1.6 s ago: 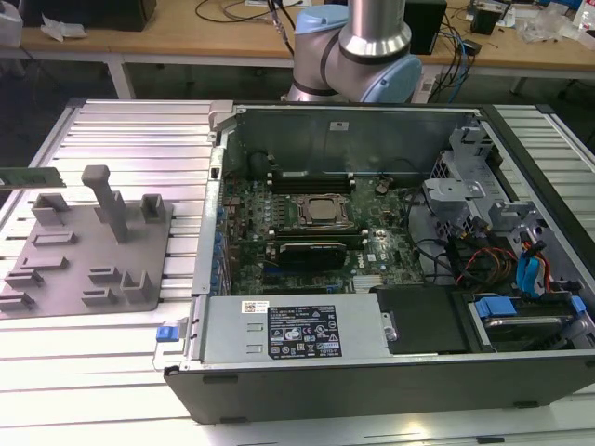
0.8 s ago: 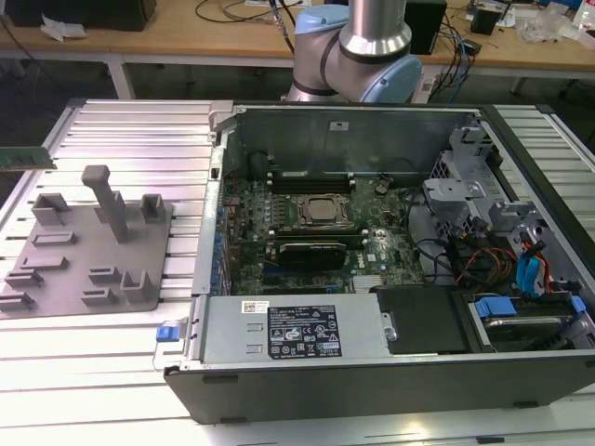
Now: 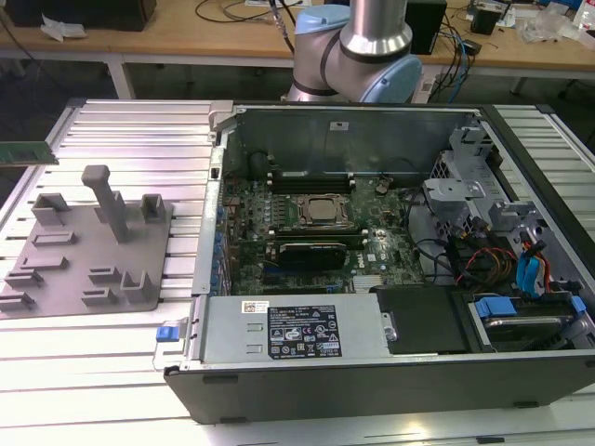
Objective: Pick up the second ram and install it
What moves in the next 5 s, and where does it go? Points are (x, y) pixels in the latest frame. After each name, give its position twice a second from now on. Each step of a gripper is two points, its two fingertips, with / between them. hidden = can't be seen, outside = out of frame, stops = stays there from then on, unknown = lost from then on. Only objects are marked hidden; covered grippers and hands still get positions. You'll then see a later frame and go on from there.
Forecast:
green RAM stick: (0, 153) (10, 153) (25, 153) (49, 154) (72, 154) (96, 154) (125, 154) (155, 154) (193, 155) (234, 157) (274, 158)
gripper: outside outside (17, 169)/(17, 169) (39, 169)/(39, 169) (66, 168)/(66, 168) (96, 168)/(96, 168) (119, 168)/(119, 168) (146, 168)/(146, 168) (197, 167)/(197, 167) (239, 168)/(239, 168) (274, 169)/(274, 169)

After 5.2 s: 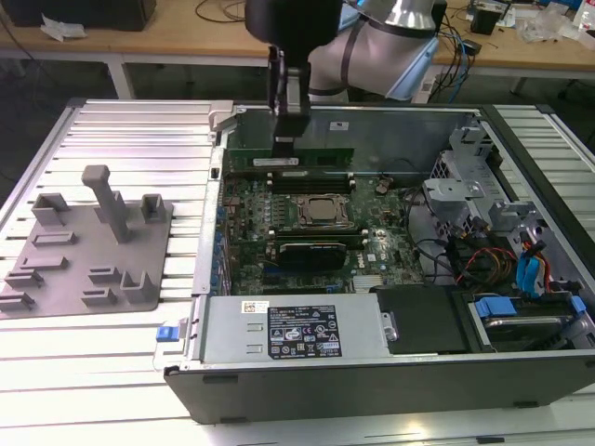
green RAM stick: (290, 159) (314, 164) (323, 165) (325, 165) (324, 170) (323, 175) (322, 181) (322, 187) (322, 192) (321, 200) (320, 204)
gripper: (281, 170)/(281, 170) (302, 174)/(302, 174) (312, 175)/(312, 175) (314, 175)/(314, 175) (314, 179)/(314, 179) (313, 183)/(313, 183) (311, 188)/(311, 188) (311, 193)/(311, 193) (311, 200)/(311, 200) (310, 210)/(310, 210) (309, 214)/(309, 214)

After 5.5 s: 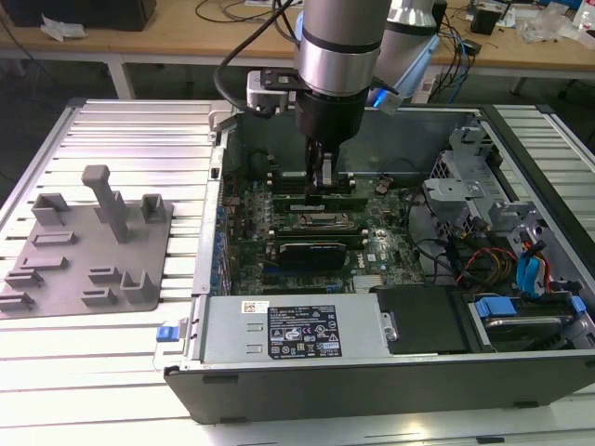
green RAM stick: (320, 205) (319, 207) (319, 208) (319, 211) (319, 214) (320, 217) (320, 220) (320, 222) stops
gripper: (309, 214)/(309, 214) (309, 214)/(309, 214) (309, 216)/(309, 216) (309, 220)/(309, 220) (308, 223)/(308, 223) (308, 227)/(308, 227) (310, 229)/(310, 229) (310, 231)/(310, 231) stops

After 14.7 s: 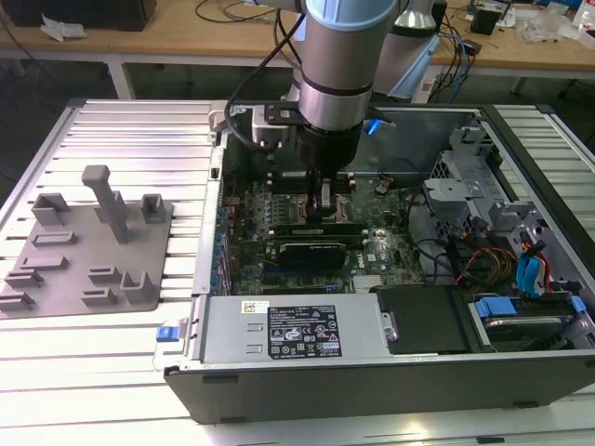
gripper: (310, 226)/(310, 233) (319, 225)/(320, 232) (323, 225)/(324, 232) (325, 229)/(325, 229) (326, 229)/(326, 229) (327, 228)/(327, 228) (328, 228)/(328, 228) (333, 228)/(333, 228) (346, 228)/(346, 228) (354, 228)/(354, 228) (355, 231)/(355, 231)

